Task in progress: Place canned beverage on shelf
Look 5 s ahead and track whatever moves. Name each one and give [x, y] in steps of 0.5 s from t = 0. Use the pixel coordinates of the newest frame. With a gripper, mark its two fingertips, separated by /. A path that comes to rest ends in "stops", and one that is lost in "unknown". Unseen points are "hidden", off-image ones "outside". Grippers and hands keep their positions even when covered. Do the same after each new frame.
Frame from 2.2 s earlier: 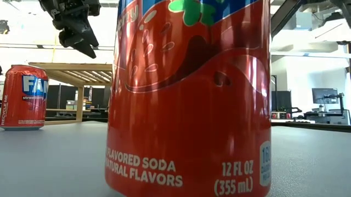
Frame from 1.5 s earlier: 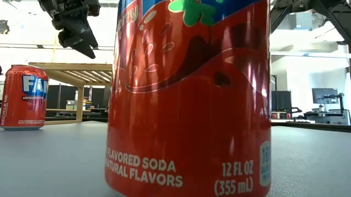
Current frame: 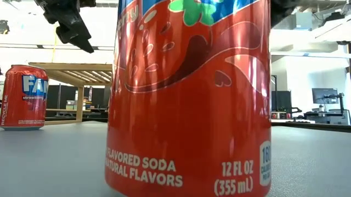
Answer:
green soda can: hidden [116, 79] [118, 97] stops
robot's left gripper: [93, 50]/[90, 38] [87, 48]/[82, 34] [87, 47]/[84, 32] [88, 47]/[85, 32] [87, 47]/[84, 33] [94, 45]/[93, 28] [106, 61]/[111, 45] [114, 59]/[120, 49] [69, 51]/[77, 47] [38, 47]/[45, 48] [28, 54]/[41, 50]
robot's right gripper: [140, 44]/[142, 54] [98, 62]/[109, 70] [101, 80]/[112, 84] [99, 78]/[112, 83] [92, 66]/[106, 73] [124, 25]/[128, 38] [188, 25]/[188, 40] [198, 32]/[197, 45] [201, 26]/[199, 41] [200, 29]/[198, 43] [201, 31]/[199, 44]

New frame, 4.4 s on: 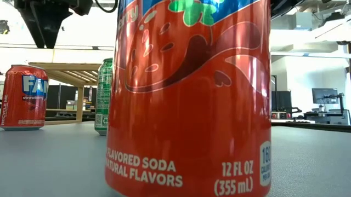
robot's left gripper: [40, 47]/[48, 48] [25, 51]/[37, 50] [33, 58]/[44, 54] [35, 58]/[46, 54] [36, 58]/[46, 54] [27, 74]/[40, 71] [28, 87]/[38, 83] [29, 87]/[25, 80] [42, 85]/[14, 75] [42, 85]/[20, 74] [44, 83]/[26, 69]
robot's right gripper: [200, 29]/[198, 43] [201, 31]/[199, 44] [202, 31]/[199, 44] [202, 31]/[199, 44] [200, 33]/[198, 45] [200, 34]/[198, 45] [197, 38]/[196, 48] stops

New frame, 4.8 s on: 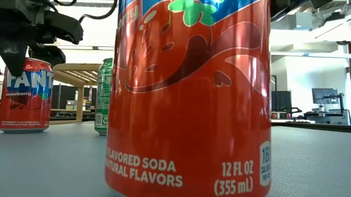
red strawberry Fanta can: [26, 95] [26, 95] [26, 95] [26, 95] [27, 95] [28, 95] [29, 95] [34, 77] [54, 34] [87, 19] [99, 31]
robot's left gripper: [42, 86]/[20, 73] [54, 69]/[45, 51] [38, 65]/[46, 51] [35, 68]/[49, 56] [31, 79]/[45, 71] [33, 87]/[44, 81] [35, 86]/[42, 82] [37, 76]/[38, 67] [65, 36]/[62, 16] [90, 19]/[93, 3] [99, 31]/[104, 21]

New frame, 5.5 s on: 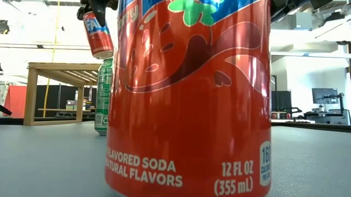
red strawberry Fanta can: [99, 35] [94, 41] [94, 42] [94, 43] stops
robot's left gripper: [97, 34]/[103, 26] [93, 41]/[98, 33] [92, 43]/[97, 35] [91, 44]/[97, 36] [92, 43]/[97, 33] [92, 43]/[97, 33] [93, 42]/[97, 34] [97, 33]/[101, 25] [83, 6]/outside [77, 17]/[78, 5] [84, 43]/[87, 35]

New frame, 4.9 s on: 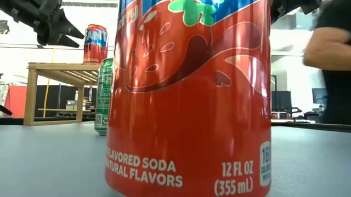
red strawberry Fanta can: [96, 45] [97, 45] [98, 45] [102, 45] [113, 43] hidden hidden hidden hidden hidden hidden
robot's left gripper: [80, 45]/[84, 38] [91, 50]/[95, 42] [98, 49]/[102, 43] [104, 52]/[108, 47] [109, 47]/[113, 40] [126, 44]/[132, 39] [137, 51]/[143, 46] [137, 54]/[143, 48] [139, 56]/[145, 51] [139, 57]/[144, 52] [139, 61]/[144, 54]
robot's right gripper: [193, 39]/[193, 53] [191, 43]/[193, 56] stops

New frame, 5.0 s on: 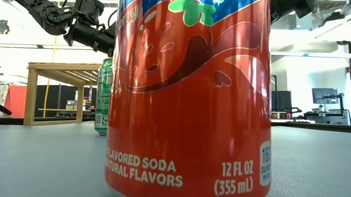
green soda can: [116, 97] [116, 97] [116, 97] [116, 97] [116, 97] [116, 97] [116, 97] [116, 97] [116, 97] [116, 97] [87, 88]
robot's left gripper: [139, 61]/[144, 54] [137, 62]/[143, 56] [132, 65]/[138, 59] [118, 60]/[122, 53] [110, 55]/[105, 43] [88, 37]/[67, 10] [108, 32]/[87, 20] [136, 56]/[121, 46] [134, 84]/[118, 77] [132, 86]/[117, 78] [111, 75]/[75, 64]
robot's right gripper: [191, 45]/[192, 57] [190, 44]/[192, 57] [190, 44]/[192, 57] [189, 41]/[191, 54] [183, 14]/[183, 36] [183, 2]/[183, 27] [183, 2]/[183, 28] [187, 5]/[185, 30] [188, 8]/[185, 32] stops

